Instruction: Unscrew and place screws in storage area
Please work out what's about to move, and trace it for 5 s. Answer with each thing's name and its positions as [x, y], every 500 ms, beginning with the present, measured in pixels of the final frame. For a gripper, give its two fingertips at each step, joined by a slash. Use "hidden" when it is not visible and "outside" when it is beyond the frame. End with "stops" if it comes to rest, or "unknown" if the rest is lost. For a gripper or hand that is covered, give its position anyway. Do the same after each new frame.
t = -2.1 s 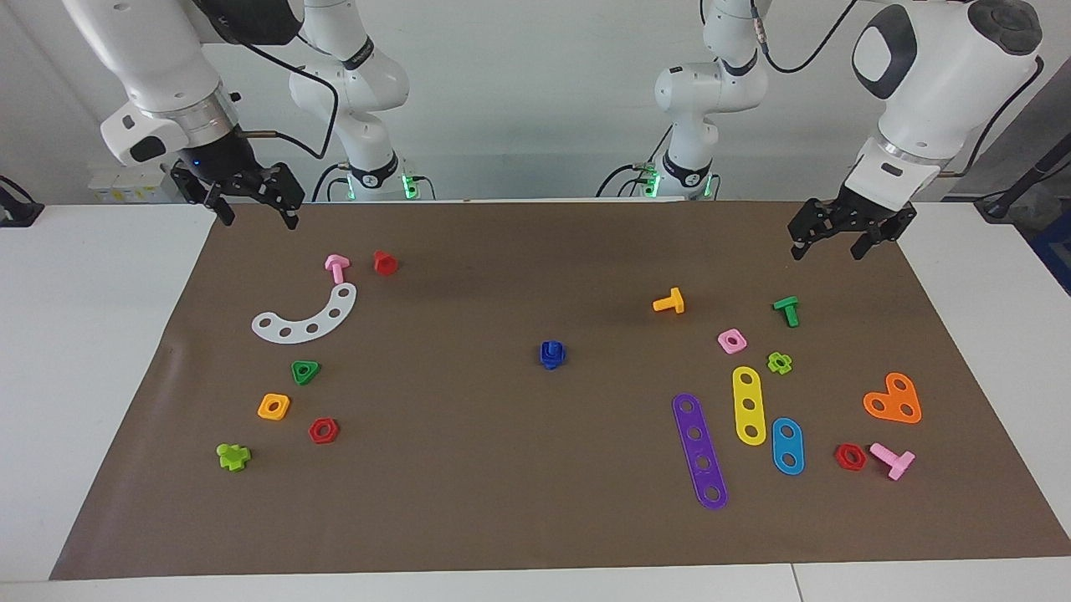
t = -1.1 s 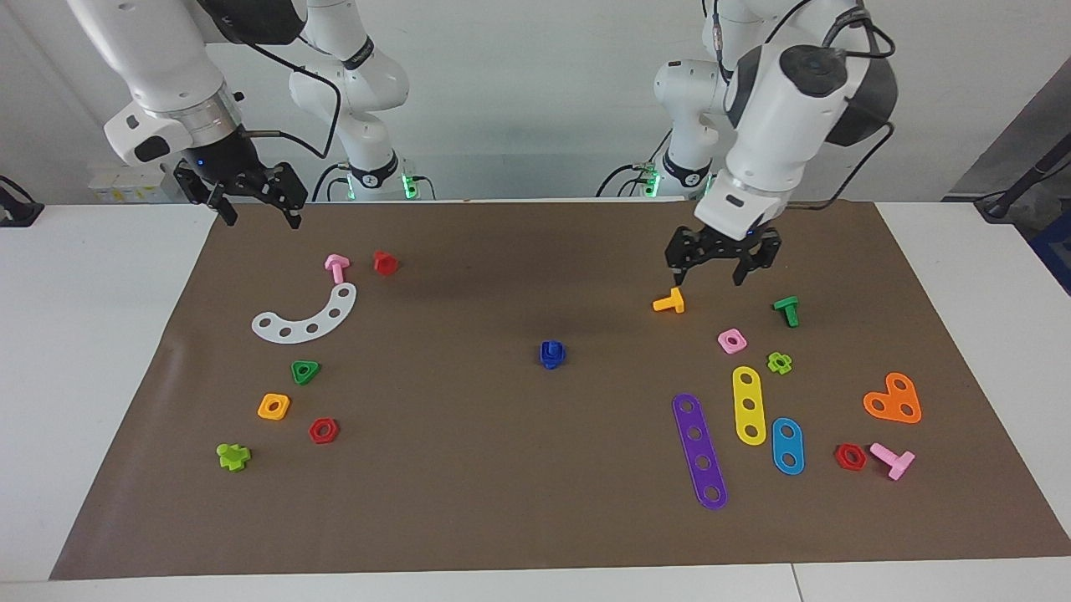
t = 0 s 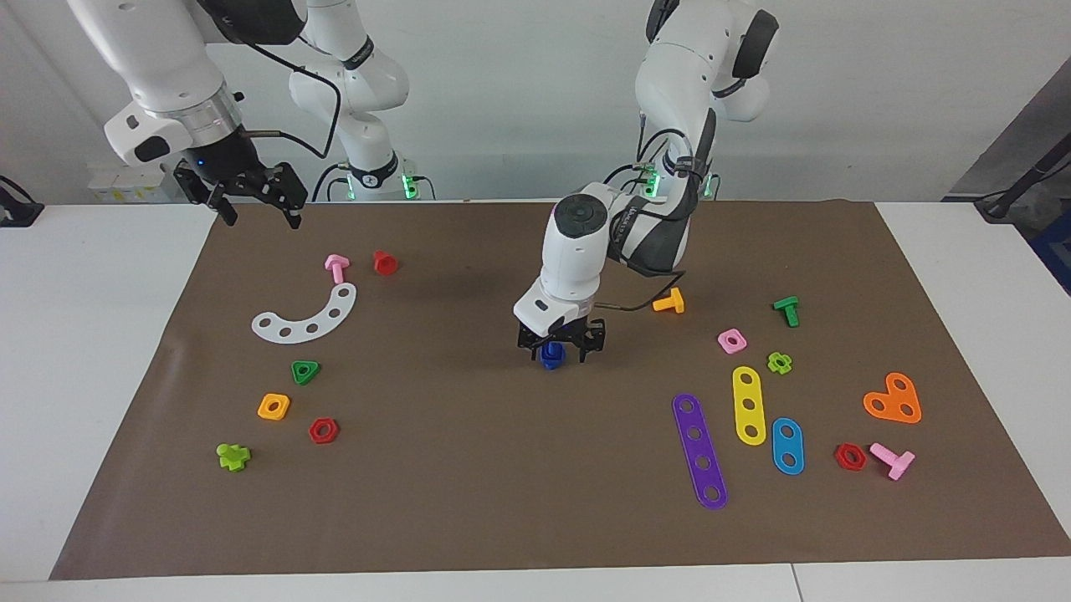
blue square nut: [552, 351] [552, 351] [552, 351] [552, 351] [552, 351] [552, 351] [552, 351] [553, 348] [558, 345] [597, 353] [671, 353]
robot's left gripper: [535, 356]/[579, 358] [529, 352]/[570, 356] [528, 351]/[567, 354] [531, 351]/[565, 354] [535, 351]/[564, 353] [538, 351]/[562, 353] [540, 351]/[562, 353] [541, 349]/[564, 351] [543, 344]/[566, 345] [584, 352]/[608, 353] [661, 346]/[684, 352]

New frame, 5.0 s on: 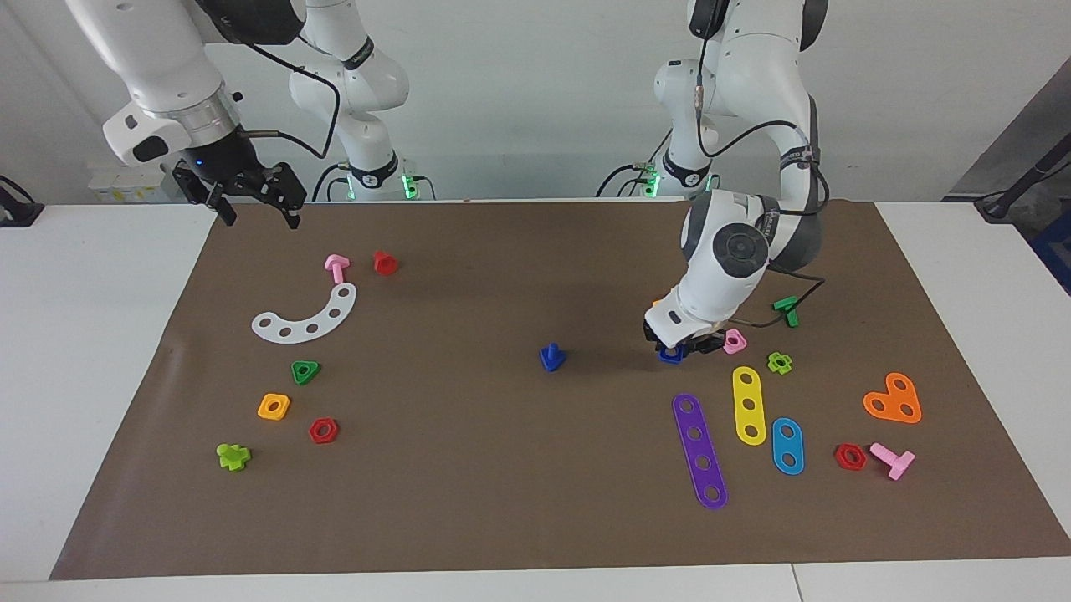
blue triangular-head screw: [552, 358] [552, 358] [552, 358] [552, 358] [552, 358] [552, 358] [552, 358] [552, 358] [548, 357] [499, 347] [380, 360]
robot's left gripper: [659, 347]/[682, 353] [668, 344]/[712, 355] [739, 310]/[792, 318] [804, 252]/[859, 254] [815, 265]/[869, 259] stops
robot's right gripper: [233, 220]/[293, 224] [274, 246]/[334, 246] [428, 303]/[481, 305] [518, 342]/[566, 343] [531, 351]/[568, 351] [539, 350]/[562, 349] [544, 353]/[565, 352] [544, 354]/[560, 354] [546, 356]/[555, 356] [503, 345]/[513, 345] [365, 354]/[376, 353]

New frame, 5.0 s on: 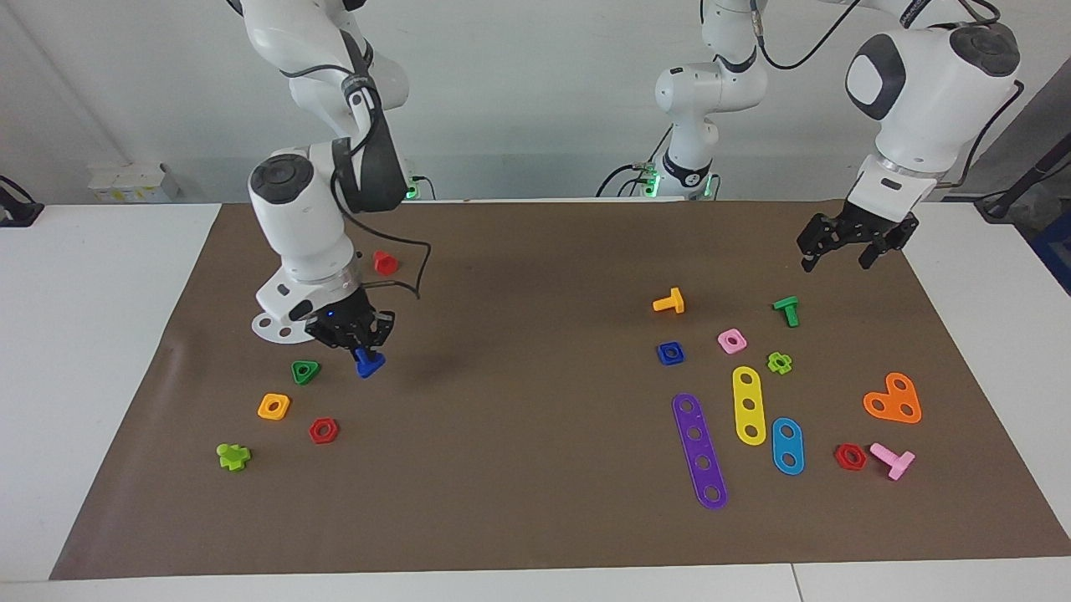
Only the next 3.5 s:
robot's right gripper: [358, 358]/[369, 357] [353, 370]/[363, 370] [348, 368]/[365, 368] [293, 340]/[346, 341] [214, 238]/[272, 244] [210, 214]/[268, 220] stops

